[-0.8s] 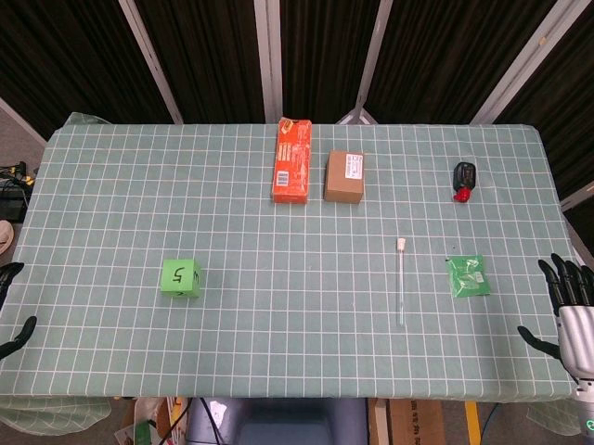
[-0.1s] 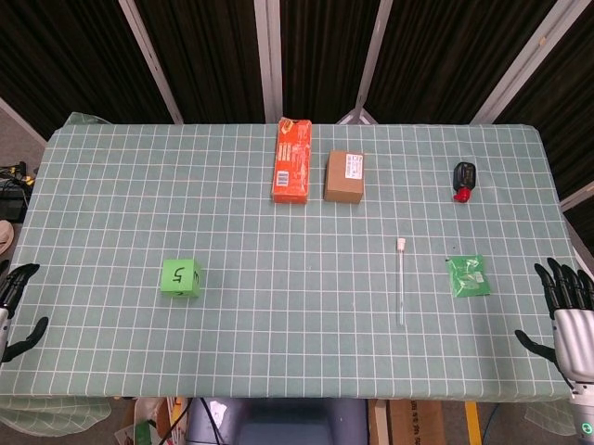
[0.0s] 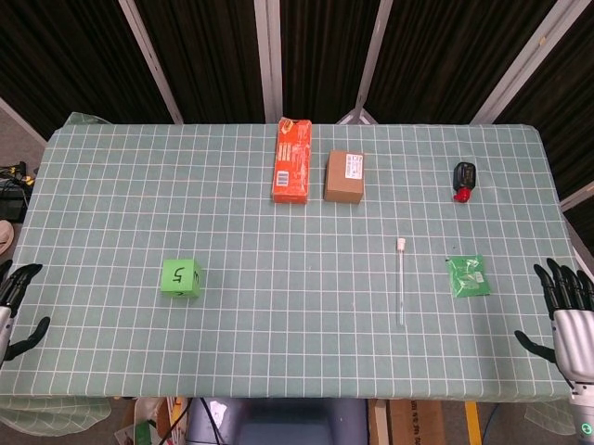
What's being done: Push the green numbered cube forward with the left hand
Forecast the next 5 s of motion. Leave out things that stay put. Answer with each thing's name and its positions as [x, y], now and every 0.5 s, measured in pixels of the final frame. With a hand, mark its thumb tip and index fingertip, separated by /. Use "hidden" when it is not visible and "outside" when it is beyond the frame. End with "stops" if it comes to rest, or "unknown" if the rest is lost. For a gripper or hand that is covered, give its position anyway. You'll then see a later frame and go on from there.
green numbered cube: [181, 278] [181, 278] [181, 278] [181, 278] [181, 278] [191, 278] [201, 277] [210, 269] [215, 259] [215, 251] [212, 244]
left robot hand: [47, 319]/[41, 266] [49, 312]/[45, 260] [59, 303]/[80, 270] [110, 311]/[129, 285] [136, 314]/[157, 289] [156, 317]/[175, 292] [175, 318]/[194, 292] [194, 308]/[210, 283] [207, 295]/[221, 269] [215, 283]/[226, 256] [218, 272]/[227, 244]

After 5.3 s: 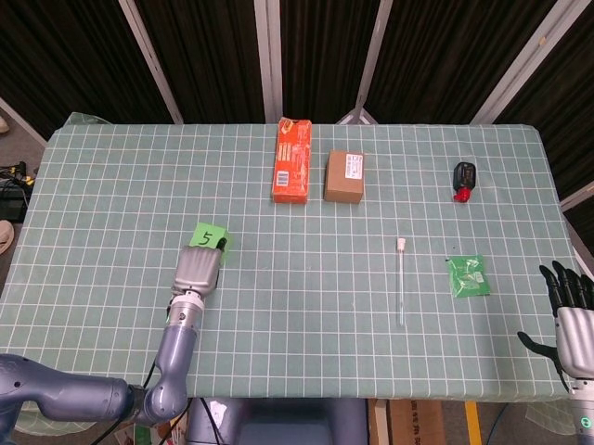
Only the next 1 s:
left robot hand: [216, 268]/[225, 239] [215, 261]/[222, 230] [179, 269]/[187, 231]

